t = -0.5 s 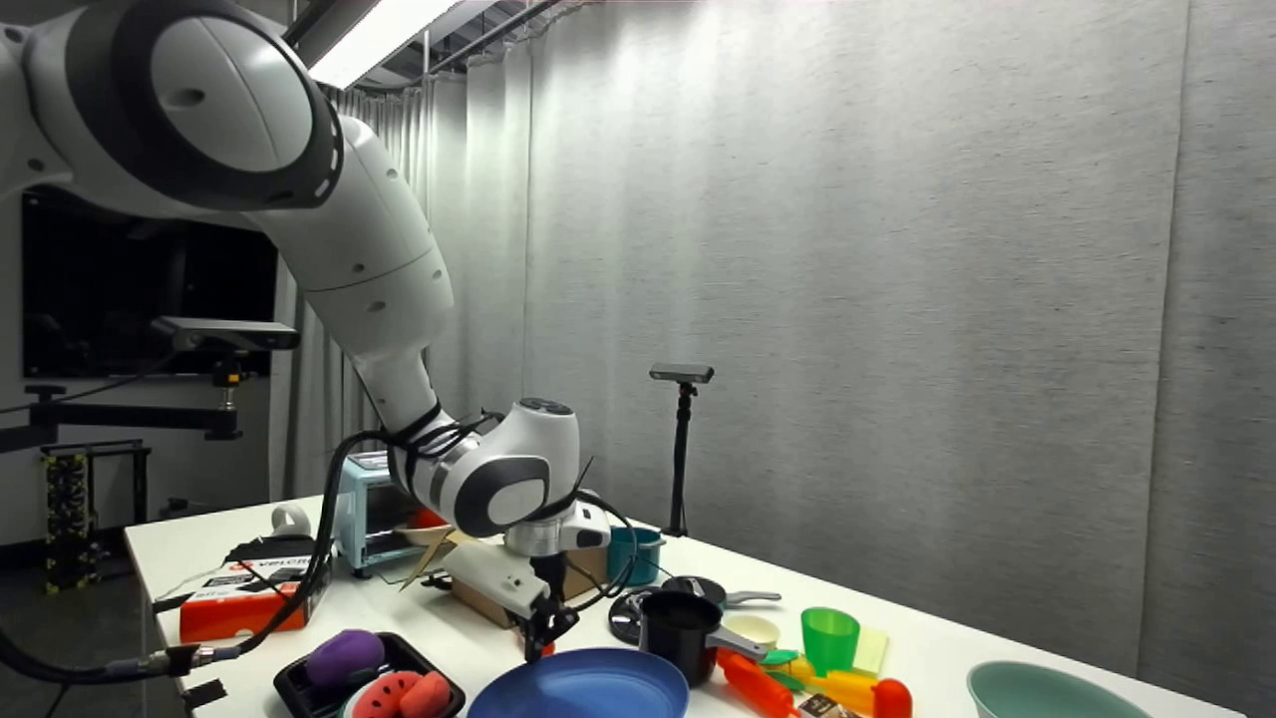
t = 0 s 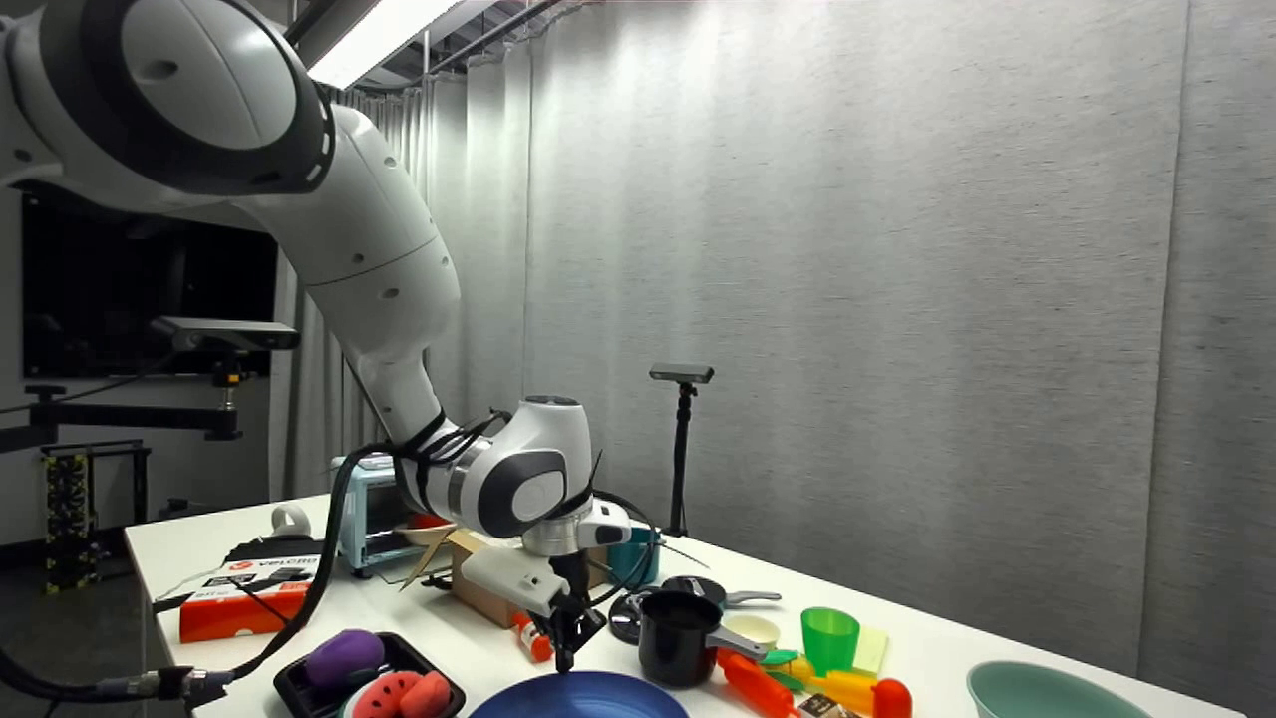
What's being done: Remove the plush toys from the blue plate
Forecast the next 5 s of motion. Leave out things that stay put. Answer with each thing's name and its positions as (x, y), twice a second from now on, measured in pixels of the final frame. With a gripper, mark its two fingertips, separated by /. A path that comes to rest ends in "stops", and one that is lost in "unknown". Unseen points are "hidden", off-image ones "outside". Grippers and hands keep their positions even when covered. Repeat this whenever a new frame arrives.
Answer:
blue plate: (576, 716) (574, 716) (572, 716) (572, 716) (572, 716) (572, 716) (592, 716) (631, 716) (672, 716) (710, 716) (710, 716)
gripper: (565, 667)/(564, 667) (533, 641)/(532, 640) (495, 687)/(494, 686) (502, 713)/(501, 712) (482, 686)/(482, 685) (474, 692)/(473, 691) (478, 712)/(477, 711) outside outside (617, 661)/(617, 661) (669, 584)/(669, 584)

